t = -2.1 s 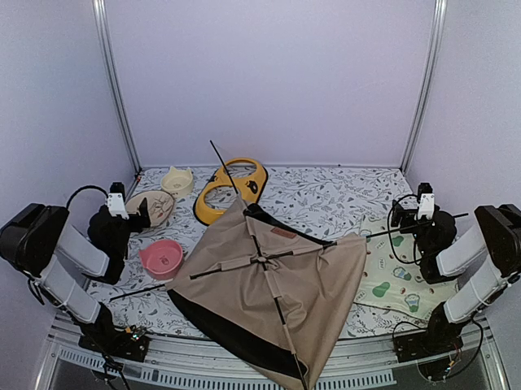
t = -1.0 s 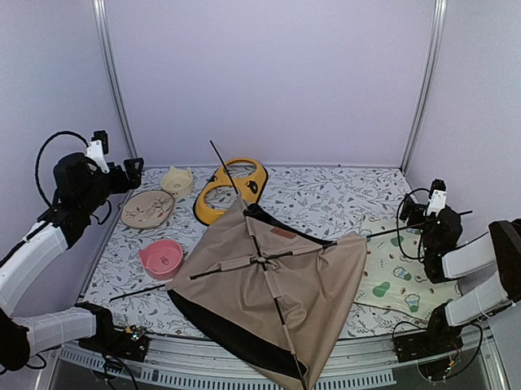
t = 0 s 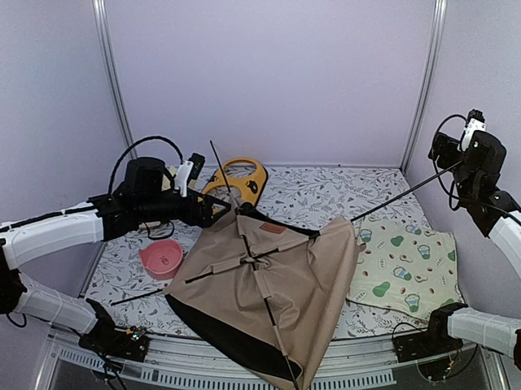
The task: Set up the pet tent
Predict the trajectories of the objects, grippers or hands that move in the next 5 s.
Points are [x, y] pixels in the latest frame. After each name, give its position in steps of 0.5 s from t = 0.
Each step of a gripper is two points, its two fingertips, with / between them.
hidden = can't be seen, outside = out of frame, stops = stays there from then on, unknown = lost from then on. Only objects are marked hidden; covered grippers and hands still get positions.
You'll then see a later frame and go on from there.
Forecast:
beige fabric pet tent with black poles: [263, 288] [263, 288] [263, 286] [271, 272] [297, 232] [311, 204] [314, 191] [324, 181] [337, 167] [342, 155] [331, 165]
robot's left gripper: [210, 201]/[231, 208] [237, 248]/[253, 261] [247, 265]/[249, 267] [247, 260]/[248, 261] [262, 210]/[264, 211] [278, 179]/[279, 179] [289, 178]/[290, 178] [300, 170]/[301, 170] [302, 162]/[304, 162] [315, 142]/[317, 141] [306, 164]/[307, 163]
robot's right gripper: [437, 135]/[468, 148] [435, 130]/[466, 143] [442, 115]/[475, 127] [441, 86]/[476, 98] [374, 118]/[409, 119] [364, 109]/[396, 113] [317, 157]/[345, 165] [310, 161]/[336, 174] [310, 166]/[334, 180] [319, 140]/[342, 153] [304, 153]/[332, 161]

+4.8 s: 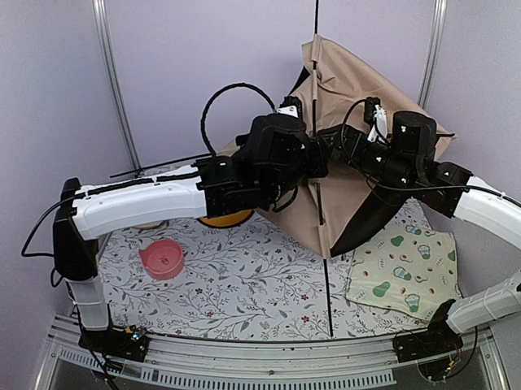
beige fabric pet tent with black poles: [340, 149] [318, 181] [294, 196] [291, 198] [291, 198] [291, 198] [291, 196] [290, 193] [291, 189] [294, 186] [296, 183]
pink pet bowl: [162, 259] [162, 259] [162, 259] [162, 259] [162, 259] [162, 259] [164, 264] [168, 269] [170, 274] stops
robot's left gripper: [316, 146]/[318, 146] [291, 171]/[293, 170] [283, 182]/[300, 175] [222, 155]/[245, 150] [182, 180]/[204, 187] [184, 202]/[203, 214] [185, 218]/[202, 229] [199, 228]/[200, 228] [209, 214]/[210, 214] [217, 216]/[217, 216] [225, 227]/[226, 227]
robot's right gripper: [316, 136]/[342, 147] [305, 167]/[333, 174] [325, 150]/[352, 159] [309, 170]/[333, 175] [279, 191]/[301, 191] [279, 198]/[299, 197] [280, 206]/[296, 204] [287, 190]/[288, 190] [289, 166]/[306, 164] [287, 135]/[308, 133] [280, 143]/[282, 142]

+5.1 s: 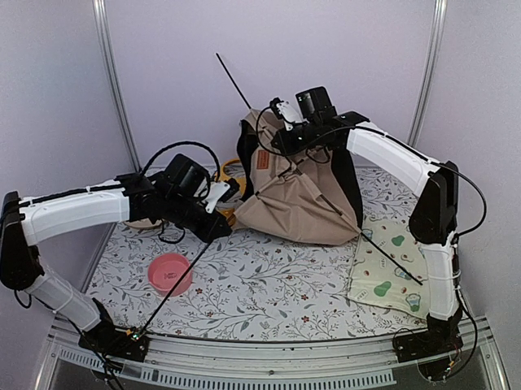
beige fabric pet tent with black poles: [296, 182] [291, 161] [299, 145] [303, 128] [310, 123] [315, 120] [316, 120] [317, 120] [325, 121] [335, 122] [344, 117]
robot's left gripper: [229, 232]/[230, 232] [240, 221]/[241, 222] [252, 209]/[253, 209] [261, 194]/[262, 194] [272, 184]/[273, 184] [275, 184]/[275, 184] [276, 184]/[277, 184] [277, 184]/[278, 184] [242, 174]/[256, 175] [223, 188]/[239, 195] [243, 179]/[258, 193]
robot's right gripper: [271, 145]/[273, 144] [262, 132]/[264, 131] [248, 131]/[268, 120] [269, 148]/[291, 137] [275, 254]/[290, 244] [260, 291]/[271, 282] [257, 309]/[264, 304] [262, 305]/[263, 305] [253, 300]/[254, 300] [252, 292]/[253, 292] [256, 284]/[257, 283]

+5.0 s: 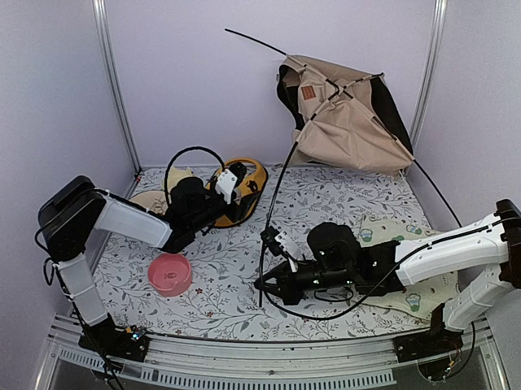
beige fabric pet tent with black poles: [344, 117] [346, 119] [346, 119] [346, 119] [347, 119] [347, 119] [346, 120] [345, 120] [333, 146] [313, 178] [308, 183]
robot's left gripper: [243, 179]/[258, 193] [266, 161]/[277, 175] [271, 166]/[280, 178] [274, 161]/[281, 172] [276, 164]/[281, 173] [275, 164]/[280, 172] [275, 163]/[279, 170] [278, 170]/[278, 170] [274, 204]/[275, 204] [274, 242]/[274, 242] [266, 255]/[267, 255]
robot's right gripper: [256, 284]/[257, 283] [261, 285]/[262, 284] [263, 285]/[264, 285] [264, 286]/[265, 286] [263, 284]/[264, 283] [263, 283]/[263, 283] [263, 285]/[263, 284] [263, 285]/[264, 284] [269, 288]/[270, 287] [271, 305]/[271, 305] [271, 309]/[272, 309]

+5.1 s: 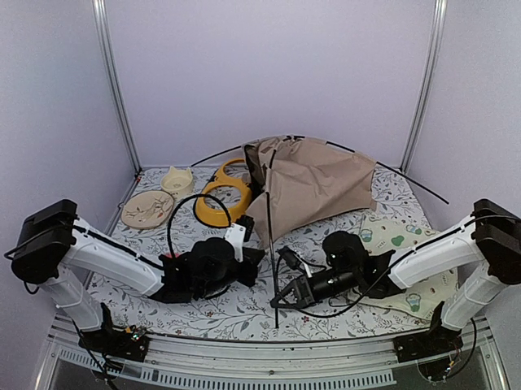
beige fabric pet tent with black poles: [308, 184] [291, 177] [294, 169] [299, 166] [306, 163] [313, 164] [320, 167] [328, 169] [330, 169] stops
robot's left gripper: [263, 255]/[263, 255] [246, 257]/[246, 257] [239, 259]/[239, 259] [241, 259]/[241, 259] [245, 259]/[245, 259] [249, 261]/[249, 261] [253, 259]/[253, 259] [256, 261]/[257, 261] stops
robot's right gripper: [272, 302]/[273, 302] [243, 276]/[244, 277] [240, 247]/[241, 247] [238, 239]/[239, 239] [234, 225]/[235, 225] [236, 221]/[237, 221] [241, 214]/[242, 214] [255, 217]/[255, 217] [257, 216]/[257, 215] [260, 218]/[261, 218] [261, 219]/[262, 219]

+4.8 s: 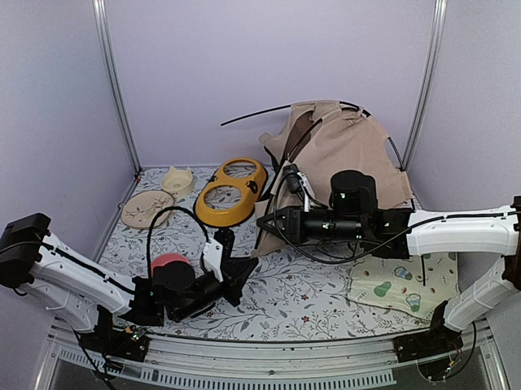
beige fabric pet tent with black poles: [334, 171] [334, 171] [335, 176] [335, 177] [335, 175] [337, 174] [338, 174] [335, 174] [325, 189] [321, 197] [319, 194]
robot's left gripper: [257, 263]/[257, 264] [257, 264]/[257, 264] [256, 267]/[256, 267] [255, 268]/[255, 268] [257, 268]/[257, 268] [261, 264]/[261, 264] [258, 259]/[261, 262] [241, 234]/[250, 239] [242, 215]/[255, 222] [267, 206]/[281, 214] [286, 195]/[291, 199]
robot's right gripper: [261, 219]/[262, 219] [261, 220]/[262, 220] [263, 226]/[263, 226] [261, 228]/[261, 228] [262, 230]/[263, 230] [266, 231]/[266, 231] [267, 233]/[268, 233] [269, 235]/[272, 235] [263, 226]/[284, 221] [311, 184]/[336, 182] [332, 163]/[358, 162]

